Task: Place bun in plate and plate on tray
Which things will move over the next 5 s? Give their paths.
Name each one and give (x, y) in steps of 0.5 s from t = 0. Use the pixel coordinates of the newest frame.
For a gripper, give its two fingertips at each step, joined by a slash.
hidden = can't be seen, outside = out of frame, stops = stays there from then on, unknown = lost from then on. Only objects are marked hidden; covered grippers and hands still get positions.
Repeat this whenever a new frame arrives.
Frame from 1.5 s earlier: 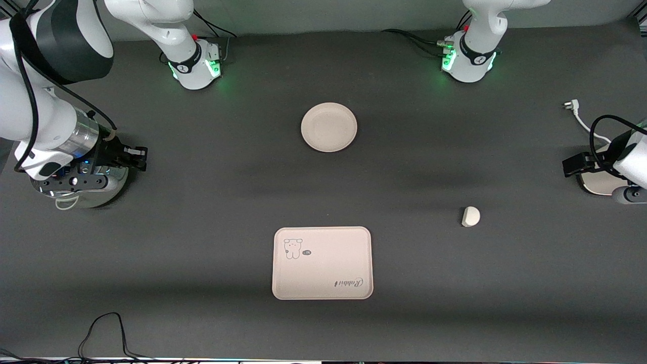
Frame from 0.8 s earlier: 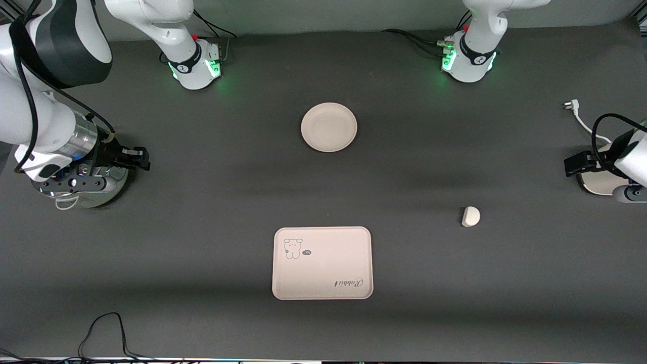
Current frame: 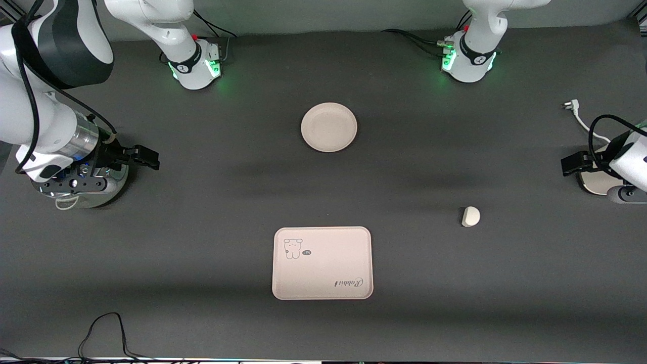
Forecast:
white bun: (471, 216) (471, 216) (471, 216) (471, 216) (471, 216) hidden (471, 216) (470, 217) (481, 215) (514, 183) hidden
robot's left gripper: (565, 172)/(610, 172) (534, 182)/(574, 182) (494, 221)/(528, 222) (478, 235)/(508, 236) (471, 227)/(500, 227) (465, 225)/(492, 226) (461, 221)/(485, 223) (466, 224)/(474, 224) (479, 218)/(482, 218) (511, 184)/(516, 184) (494, 159)/(499, 159)

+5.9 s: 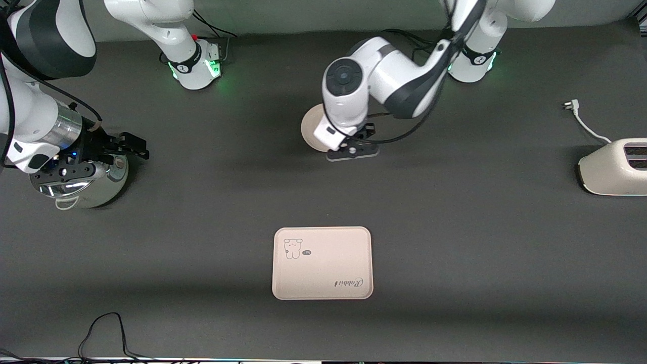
white bun: hidden hidden hidden hidden hidden hidden (327, 126) (326, 127) (325, 129) (332, 136) (333, 143)
round beige plate: (329, 127) (329, 127) (329, 127) (329, 127) (329, 127) (329, 127) (329, 127) (328, 128) (328, 131) (332, 138) (333, 146)
robot's left gripper: (348, 143)/(352, 143) (332, 135)/(336, 134) (326, 130)/(330, 129) (318, 132)/(339, 127) (316, 136)/(341, 130) (355, 171)/(384, 162) (476, 201)/(511, 193) (556, 187)/(597, 183) (566, 183)/(609, 180) stops
robot's right gripper: (114, 161)/(147, 156) (119, 157)/(152, 153) (128, 154)/(161, 153) (147, 151)/(179, 151) (210, 150)/(240, 150) (263, 144)/(289, 142) (288, 135)/(312, 132) (292, 136)/(309, 134) (301, 137)/(303, 137) (304, 138)/(306, 138) (304, 144)/(306, 144)

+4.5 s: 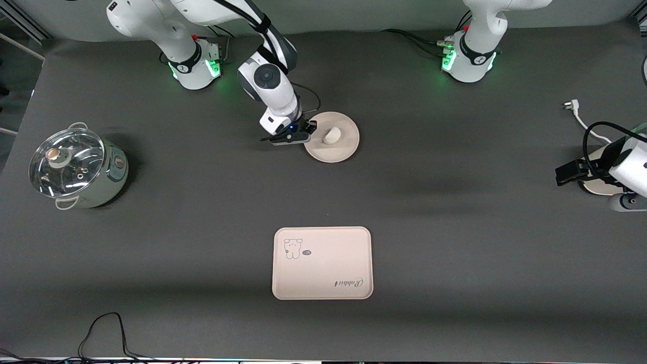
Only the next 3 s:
white bun: (332, 135) (333, 141) (332, 174) (331, 234) (335, 266) stops
round beige plate: (332, 138) (334, 144) (330, 178) (329, 239) (332, 272) stops
robot's left gripper: (559, 182)/(603, 179) (562, 182)/(606, 180) (561, 182)/(605, 180) (557, 178)/(601, 176) (557, 165)/(601, 163) stops
robot's right gripper: (303, 138)/(305, 138) (305, 143)/(306, 143) (297, 174)/(298, 174) (294, 235)/(295, 235) (300, 265)/(303, 265) (286, 266)/(309, 266) (221, 230)/(251, 231)

